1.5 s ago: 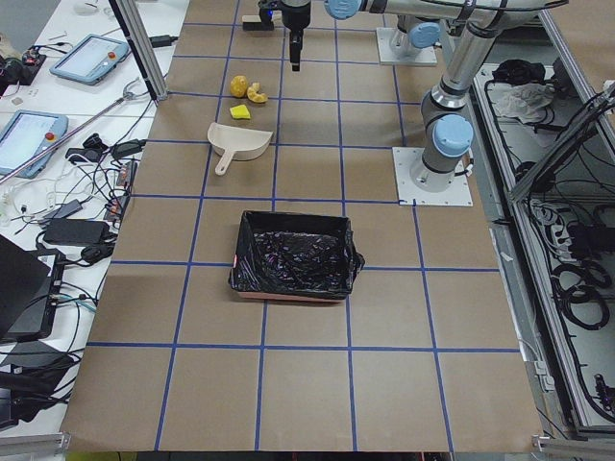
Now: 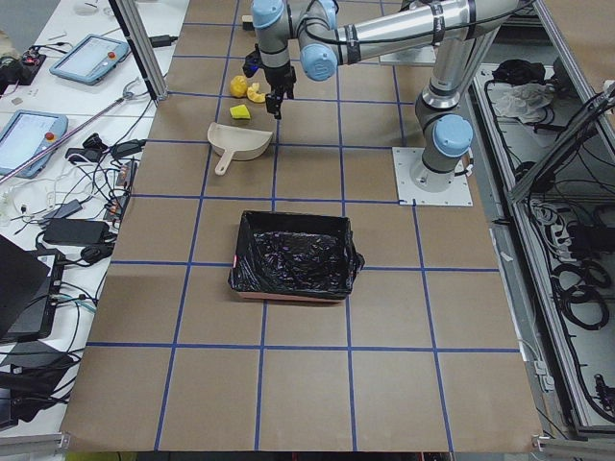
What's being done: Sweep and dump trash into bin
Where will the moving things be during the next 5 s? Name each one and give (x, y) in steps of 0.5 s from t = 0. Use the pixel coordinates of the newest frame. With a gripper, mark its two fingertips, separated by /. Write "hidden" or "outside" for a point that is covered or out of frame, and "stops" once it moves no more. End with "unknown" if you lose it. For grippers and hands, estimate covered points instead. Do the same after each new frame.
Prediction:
hand brush with black bristles: (264, 20) (264, 20) (264, 20) (264, 20) (264, 20) (264, 20) (264, 20) (263, 19) (260, 17) (256, 20) (252, 24)
robot's left gripper: (279, 118)/(290, 99) (248, 142)/(271, 132) (230, 146)/(257, 145) (222, 146)/(247, 151) (216, 148)/(241, 154) (216, 160)/(241, 165) (215, 165)/(241, 168) (217, 167)/(240, 169) (223, 168)/(234, 169) stops
robot's right gripper: outside outside (300, 1)/outside (298, 8)/outside (297, 20)/(295, 9) (298, 24)/(295, 15) (297, 25)/(295, 17) (296, 22)/(295, 19) (291, 19)/(291, 16) (287, 19)/(286, 16) (284, 30)/(285, 27)

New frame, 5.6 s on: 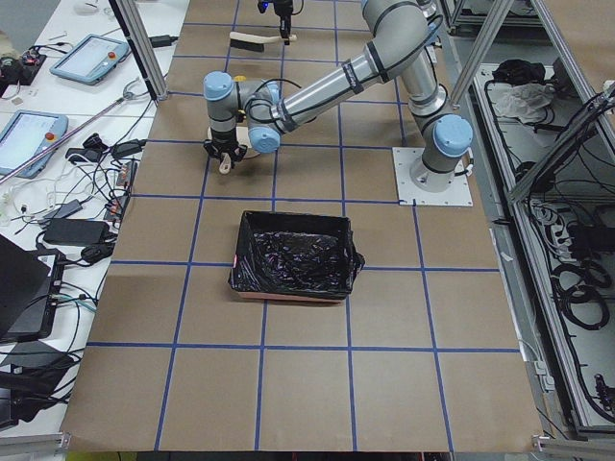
hand brush with black bristles: (255, 41) (262, 56) (268, 70) (266, 74) (263, 77) (261, 81) (258, 84) hidden hidden hidden hidden
yellow sponge piece: (240, 112) (240, 112) (240, 112) (240, 112) (240, 112) (240, 112) (240, 113) (240, 118) (240, 123) (240, 128) (240, 132)
robot's right gripper: (288, 49)/(289, 45) (295, 62)/(296, 59) (302, 74)/(303, 71) (303, 80)/(304, 76) (296, 82)/(297, 78) (294, 85)/(296, 81) (293, 93)/(294, 89) (290, 104)/(292, 100) (287, 115)/(290, 111) (286, 125)/(289, 121) (285, 131)/(288, 127)

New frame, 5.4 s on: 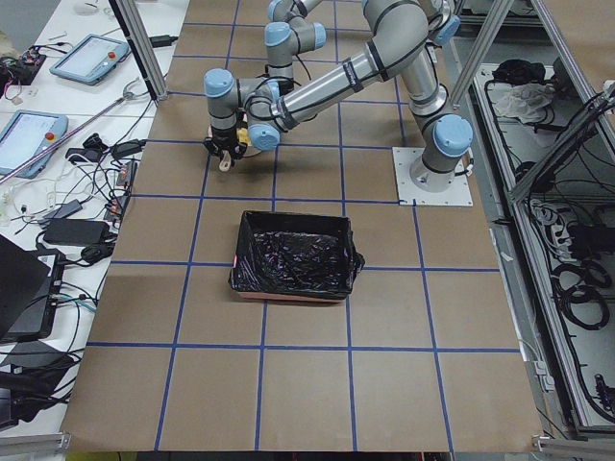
robot's right gripper: (286, 134)/(289, 131) (290, 116)/(293, 113) (285, 97)/(287, 93) (279, 93)/(280, 88) (273, 100)/(273, 95) (269, 104)/(269, 100) (269, 111)/(270, 107) (274, 118)/(275, 114) (278, 128)/(280, 125) (278, 127)/(280, 123) (277, 98)/(278, 94)

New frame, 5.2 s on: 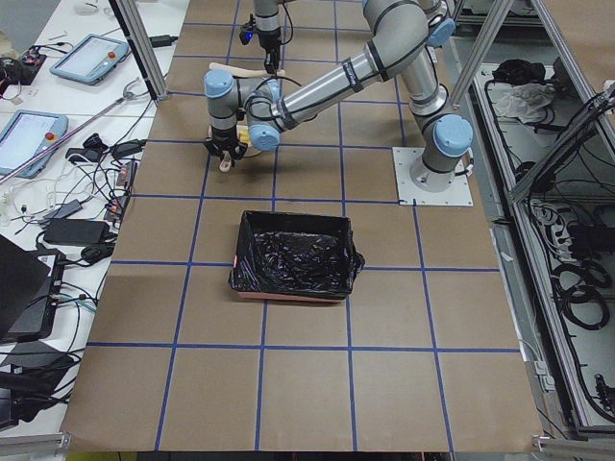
beige dustpan: (237, 141) (237, 141) (238, 141) (240, 140) (243, 139) (256, 163) (271, 194) (289, 241) (295, 265) (296, 272) (290, 255)
hand brush with black bristles: (238, 75) (241, 50) (242, 32) (246, 23) (253, 21) (257, 20) stops
orange-yellow potato: (220, 129) (220, 129) (220, 128) (222, 128) (225, 129) (235, 150) (246, 179) (264, 222) (269, 246) hidden hidden
curved croissant piece: (250, 134) (250, 134) (250, 134) (253, 134) (259, 134) (275, 157) (294, 188) (316, 232) (322, 253) hidden hidden
yellow sponge piece: (239, 136) (239, 136) (240, 136) (242, 136) (247, 136) (261, 161) (279, 192) (299, 237) (299, 259) (286, 260) (277, 258)
robot's left gripper: (224, 164)/(233, 165) (224, 164)/(233, 165) (224, 164)/(233, 165) (225, 161)/(235, 162) (232, 167)/(242, 167) (240, 182)/(251, 183) (258, 228)/(270, 229) (280, 276)/(293, 277) (288, 299)/(302, 299) (280, 288)/(295, 288) (283, 286)/(298, 286)
robot's right gripper: (276, 84)/(277, 80) (278, 58)/(279, 54) (276, 35)/(276, 32) (279, 27)/(279, 24) (285, 27)/(285, 23) (289, 24)/(289, 20) stops

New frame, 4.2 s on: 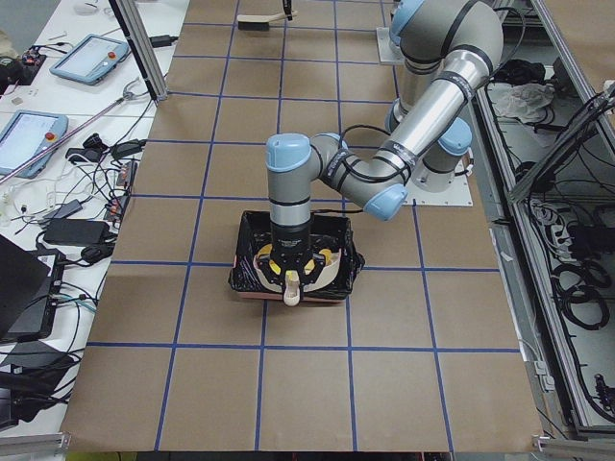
beige dustpan: (296, 272) (296, 273) (286, 242) (276, 208) (260, 166) (248, 143) (241, 142) stops
orange-yellow potato: (270, 253) hidden hidden (269, 235) stops
curved croissant piece: (322, 257) hidden hidden (295, 245) stops
yellow sponge piece: (296, 264) (280, 258) (276, 259) stops
robot's left gripper: (286, 298)/(300, 298) (282, 287)/(296, 287) (276, 279)/(291, 280) (254, 234)/(268, 238) (243, 191)/(256, 193) (238, 172)/(249, 173) (231, 171)/(241, 172) (227, 171)/(236, 172) (226, 170)/(235, 171) stops
robot's right gripper: (291, 25)/(291, 22) (291, 25)/(291, 22) (291, 26)/(291, 21) (290, 26)/(291, 17) (289, 22)/(290, 11) (287, 9)/outside (294, 2)/outside outside stops

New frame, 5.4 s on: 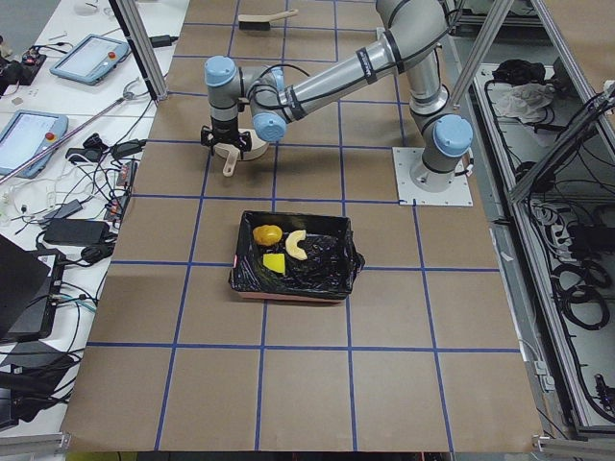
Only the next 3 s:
robot's left gripper: (215, 155)/(241, 158) (225, 132)/(253, 133) (241, 108)/(269, 101) (259, 90)/(276, 75) (282, 82)/(285, 65) (289, 81)/(288, 64) (291, 80)/(289, 64)

